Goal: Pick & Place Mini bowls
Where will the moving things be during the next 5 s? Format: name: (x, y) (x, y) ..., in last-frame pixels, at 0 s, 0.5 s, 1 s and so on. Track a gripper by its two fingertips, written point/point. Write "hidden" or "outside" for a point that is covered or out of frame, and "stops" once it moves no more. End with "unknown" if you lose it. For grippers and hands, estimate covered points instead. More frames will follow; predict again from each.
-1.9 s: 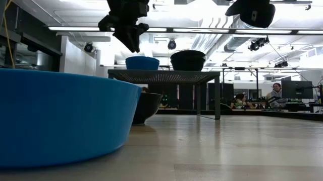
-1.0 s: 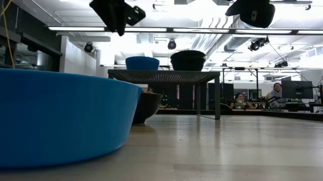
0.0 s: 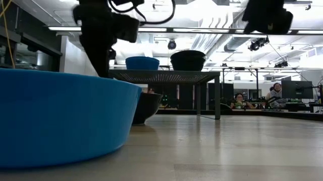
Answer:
black bowl with patterned interior: (135, 108) (135, 108) (135, 108) (135, 108) (134, 107) (133, 106) (145, 104) (170, 88) (181, 82) (185, 78) (188, 74)
robot's left gripper: (106, 83)/(104, 80) (108, 89)/(110, 88) (109, 89)/(112, 88) (108, 89)/(111, 87) (109, 92)/(114, 91) (106, 108)/(110, 107) (125, 103)/(126, 102) (160, 88)/(160, 87) (164, 86)/(164, 85) (169, 81)/(169, 81) (173, 77)/(174, 77)
robot's right gripper: (245, 22)/(246, 32) (256, 31)/(258, 39) (257, 31)/(260, 39) (257, 31)/(260, 39) (256, 31)/(259, 39) (257, 30)/(259, 38) (259, 29)/(259, 37) (238, 31)/(242, 41) (211, 40)/(218, 49) (215, 48)/(222, 56) (211, 53)/(219, 60)

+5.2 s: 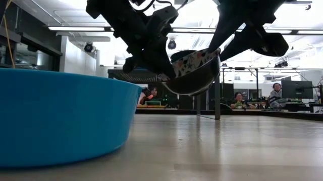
black bowl with patterned interior: (190, 72) (191, 71) (193, 70) (195, 74) (199, 75) (196, 71) (206, 73) (218, 59) (223, 37) (223, 20) (210, 26)
robot's left gripper: (173, 77)/(174, 77) (175, 75)/(176, 75) (179, 72)/(179, 72) (180, 70)/(181, 70) (179, 70)/(181, 68) (177, 67)/(176, 64) (162, 52)/(158, 54) (132, 53)/(123, 54) (124, 33)/(118, 33) (109, 10)/(102, 6) outside
robot's right gripper: (210, 53)/(217, 61) (205, 54)/(216, 65) (201, 70)/(220, 83) (208, 77)/(214, 82) (212, 81)/(214, 83) (209, 78)/(211, 79) (220, 82)/(222, 83) (226, 74)/(228, 75) (239, 44)/(240, 45) (228, 31)/(229, 32) (214, 39)/(215, 40)

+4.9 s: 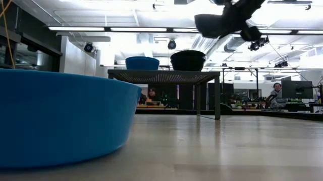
black bowl with patterned interior: (213, 26) (198, 28) (195, 35) (191, 43) (189, 45) (187, 47) (185, 50) (186, 53) stops
robot's right gripper: (217, 36)/(218, 37) (202, 38)/(203, 39) (192, 48)/(193, 49) (200, 53)/(201, 54) (200, 54)/(202, 54) (195, 55)/(197, 56) (194, 56)/(195, 57) (196, 59)/(198, 60) (194, 58)/(199, 60) (192, 56)/(199, 59) (192, 52)/(198, 55)

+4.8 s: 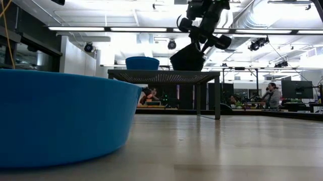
robot's right gripper: (191, 54)/(198, 57) (196, 53)/(202, 55) (198, 49)/(205, 51) (196, 47)/(200, 49) (194, 45)/(194, 45) (195, 49)/(195, 49) (194, 53)/(194, 53) (183, 24)/(183, 24) (185, 7)/(185, 7) outside outside

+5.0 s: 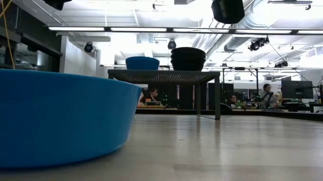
blue plastic bowl: (63, 117) (63, 117) (63, 117) (63, 117) (63, 117) (63, 117) (63, 117) (63, 117) (63, 117) (63, 117) (36, 116)
robot's left gripper: outside (74, 9)/outside (66, 43)/(47, 28) (63, 80)/(40, 67) (79, 79)/(62, 68) (78, 96)/(59, 88) (74, 100)/(53, 93) (72, 106)/(50, 100) (74, 106)/(51, 99) (76, 117)/(58, 113) (60, 115)/(59, 115)
robot's right gripper: outside (198, 6)/(198, 6) (228, 27)/(228, 27) (230, 29)/(230, 29) (231, 32)/(231, 32) (238, 34)/(238, 34) (240, 33)/(240, 33) (239, 33)/(239, 33) (242, 34)/(242, 34) stops

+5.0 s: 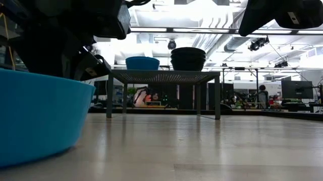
blue plastic bowl: (36, 116) (53, 49) (97, 18) (115, 14) (130, 15) (133, 35) (140, 47) (142, 51) (141, 52) (141, 55) (141, 58)
robot's left gripper: (60, 115)/(59, 115) (90, 78)/(89, 78) (128, 34)/(128, 34) (141, 17)/(141, 17) (139, 19)/(139, 19) (131, 40)/(131, 40) (138, 46)/(138, 46) (140, 54)/(140, 54) (139, 54)/(139, 54) (139, 59)/(139, 59) (140, 60)/(140, 60)
robot's right gripper: (243, 35)/(243, 35) (244, 35)/(244, 35) (265, 36)/(265, 36) (273, 37)/(273, 37) (273, 37)/(273, 37) (270, 38)/(270, 38) (262, 40)/(262, 40) stops

